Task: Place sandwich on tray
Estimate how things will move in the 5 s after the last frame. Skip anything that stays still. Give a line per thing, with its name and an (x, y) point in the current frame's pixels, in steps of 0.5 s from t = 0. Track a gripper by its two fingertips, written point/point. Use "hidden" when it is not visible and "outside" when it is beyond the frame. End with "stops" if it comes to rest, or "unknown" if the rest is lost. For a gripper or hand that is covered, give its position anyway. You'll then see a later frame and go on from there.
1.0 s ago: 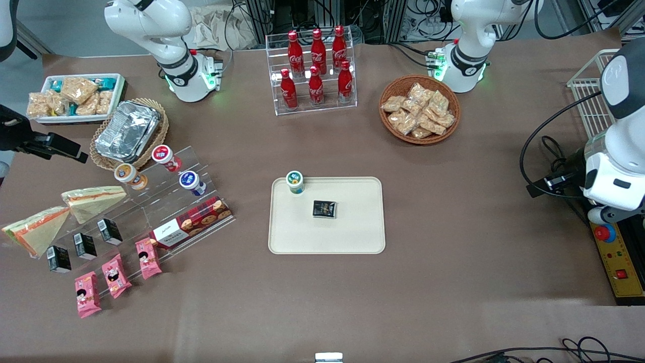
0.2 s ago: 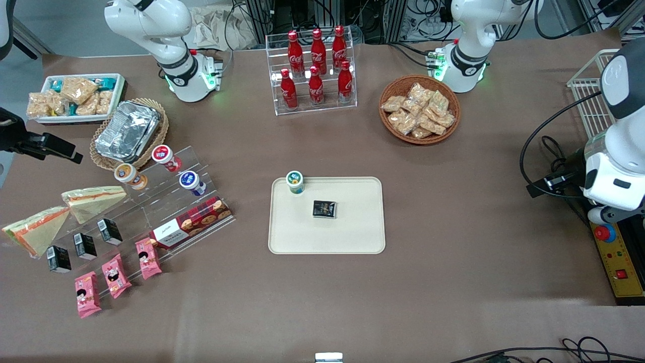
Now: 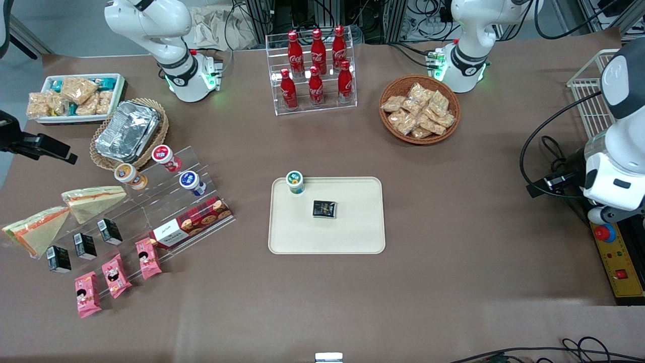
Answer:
wrapped triangular sandwich: (36, 230) (36, 230) (36, 230) (36, 230) (36, 230) (34, 230) (31, 230) (27, 230) (93, 232) (203, 235) (268, 235)
left gripper: (75, 163)/(78, 157) (55, 174)/(58, 168) (45, 192)/(48, 187) (41, 213)/(45, 207) (40, 228)/(44, 222) (35, 233)/(39, 227) (29, 234)/(34, 228) (23, 235)/(28, 229) (88, 235)/(93, 226) (197, 233)/(204, 222) (262, 231)/(272, 222)

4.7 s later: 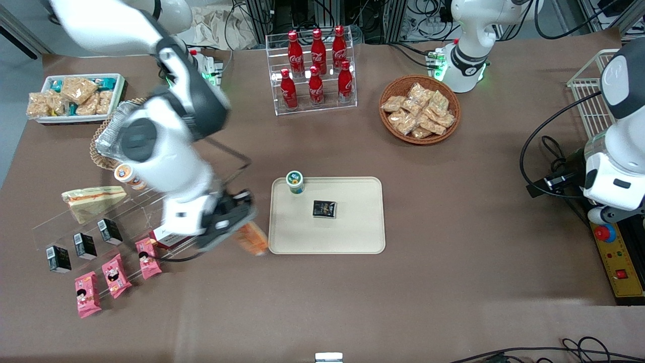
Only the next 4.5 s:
wrapped triangular sandwich: (250, 237) (281, 233) (312, 229) (318, 233) stops
left gripper: (243, 232)/(251, 221) (276, 231)/(287, 222) (309, 229)/(323, 224) (316, 235)/(329, 229) (315, 237)/(329, 232) (301, 240)/(316, 235) (259, 243)/(272, 236) (191, 226)/(196, 214) (115, 209)/(118, 193) (101, 205)/(102, 191)

